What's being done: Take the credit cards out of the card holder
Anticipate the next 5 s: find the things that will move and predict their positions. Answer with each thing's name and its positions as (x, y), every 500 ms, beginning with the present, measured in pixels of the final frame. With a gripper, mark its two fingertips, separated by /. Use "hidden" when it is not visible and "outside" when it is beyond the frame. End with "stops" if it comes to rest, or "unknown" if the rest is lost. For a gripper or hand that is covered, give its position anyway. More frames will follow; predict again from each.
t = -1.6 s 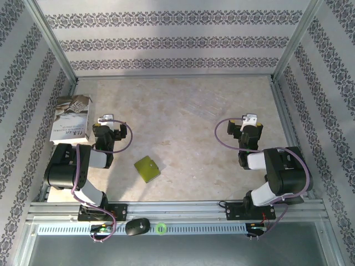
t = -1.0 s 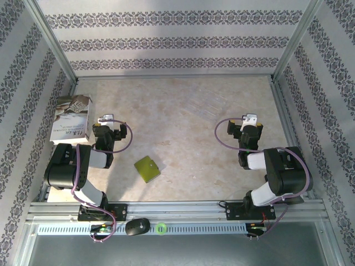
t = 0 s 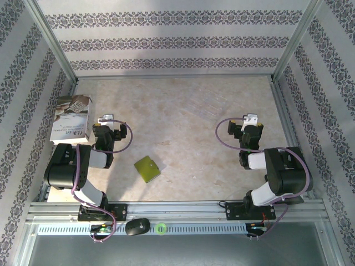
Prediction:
clear acrylic card stand: (204, 104) (204, 104) (204, 104) (204, 104) (204, 104) (204, 104) (200, 107) (190, 114) (181, 120) (175, 124) (175, 124)
robot's left gripper: (102, 124)/(121, 123) (94, 116)/(114, 112) (92, 118)/(103, 105) (110, 112)/(120, 102) (122, 120)/(132, 112) (123, 121)/(133, 113) (123, 121)/(134, 114) (124, 121)/(134, 114) (123, 123)/(134, 116) (122, 125)/(134, 117) (121, 130)/(133, 121)
robot's right gripper: (235, 121)/(254, 123) (247, 104)/(266, 112) (240, 107)/(252, 120) (221, 101)/(231, 109) (221, 98)/(228, 103) (221, 99)/(227, 104) (222, 100)/(226, 102) (211, 105)/(214, 105) (198, 112)/(202, 112) (192, 112)/(203, 112) (180, 135)/(184, 135)

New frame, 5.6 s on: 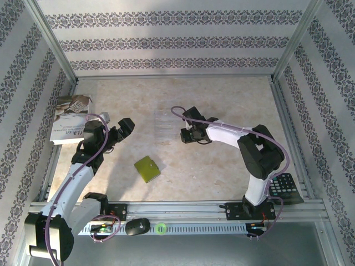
green card holder: (148, 169) (148, 169) (148, 169) (148, 169) (147, 169) (149, 164) (156, 150) (163, 128) (164, 118) (162, 118) (166, 120)
robot's left gripper: (120, 131)/(133, 122) (119, 132)/(131, 123) (117, 133)/(130, 124) (115, 135)/(129, 125) (115, 135)/(129, 126) (116, 135)/(129, 126) (128, 133)/(137, 125) (145, 124)/(150, 121) (155, 119)/(158, 119) (159, 118)/(160, 118) (162, 121)/(163, 121)
robot's right gripper: (185, 138)/(188, 137) (169, 143)/(178, 141) (151, 164)/(159, 159) (151, 172)/(159, 167) (154, 172)/(158, 169) (156, 168)/(156, 168) (166, 152)/(166, 151) (175, 129)/(175, 129) (173, 123)/(173, 123) (172, 122)/(172, 122) (177, 120)/(185, 119)

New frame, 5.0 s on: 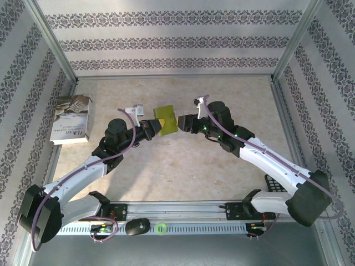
robot's right gripper: (177, 120)/(185, 119) (169, 120)/(178, 118) (172, 121)/(176, 121) (170, 123)/(176, 121) (174, 122)/(174, 122) (189, 121)/(192, 120) (176, 124)/(183, 121) (180, 119)/(185, 118) (176, 121)/(181, 119) (177, 122)/(180, 121) (178, 124)/(178, 124)

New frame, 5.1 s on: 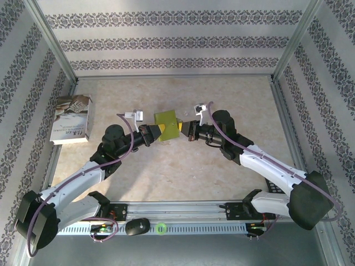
green card holder: (167, 125) (175, 146) (178, 155) (175, 156) (182, 155) (185, 155) (184, 154) stops
robot's left gripper: (163, 126)/(164, 126) (170, 151)/(174, 151) (166, 162)/(171, 162) (151, 154)/(159, 153) (156, 157)/(164, 157) (166, 157)/(172, 158) (170, 152)/(174, 152) (175, 150)/(180, 150) (189, 157)/(192, 158) (191, 160)/(194, 160) (177, 155)/(183, 156)
robot's right gripper: (179, 125)/(179, 125) (188, 150)/(188, 150) (188, 155)/(188, 154) (180, 155)/(180, 155) (192, 154)/(192, 154) (207, 160)/(207, 160) (206, 160)/(210, 160) (202, 151)/(212, 151) (200, 145)/(204, 145) (194, 143)/(194, 143) (196, 150)/(196, 150)

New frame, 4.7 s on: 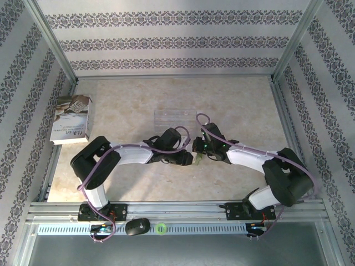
green card holder: (183, 153) (183, 153) (183, 153) (182, 153) (182, 152) (181, 152) (181, 152) (181, 152) (176, 156) (172, 159) (171, 160)
robot's left gripper: (189, 161)/(192, 162) (162, 145)/(168, 145) (158, 154)/(163, 153) (162, 158)/(167, 158) (142, 155)/(157, 154) (135, 153)/(153, 152) (134, 152)/(151, 151) (138, 153)/(151, 153) (149, 157)/(152, 157) (154, 160)/(154, 160) (156, 159)/(156, 159)
robot's right gripper: (194, 145)/(195, 145) (196, 150)/(197, 150) (191, 149)/(191, 149) (178, 151)/(185, 149) (170, 151)/(181, 147) (170, 153)/(181, 149) (170, 153)/(179, 150) (173, 152)/(173, 152) (164, 157)/(164, 157) (164, 157)/(164, 157) (167, 157)/(172, 155)

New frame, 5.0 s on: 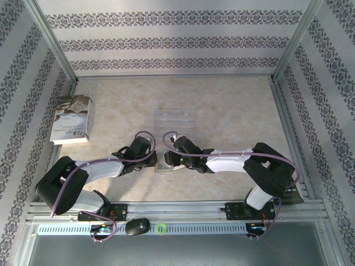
robot's left gripper: (156, 159)/(156, 159) (157, 155)/(158, 155) (162, 154)/(163, 154) (170, 159)/(171, 159) (159, 146)/(165, 146) (134, 143)/(147, 143) (125, 144)/(144, 143) (121, 145)/(138, 142) (122, 149)/(138, 146) (129, 151)/(140, 149) (142, 155)/(148, 154)
robot's right gripper: (166, 157)/(172, 155) (176, 157)/(183, 156) (177, 157)/(184, 156) (177, 157)/(184, 156) (177, 156)/(185, 155) (169, 151)/(177, 148) (161, 162)/(168, 157) (158, 167)/(166, 160) (160, 165)/(164, 161) (162, 162)/(163, 162) (166, 162)/(166, 162)

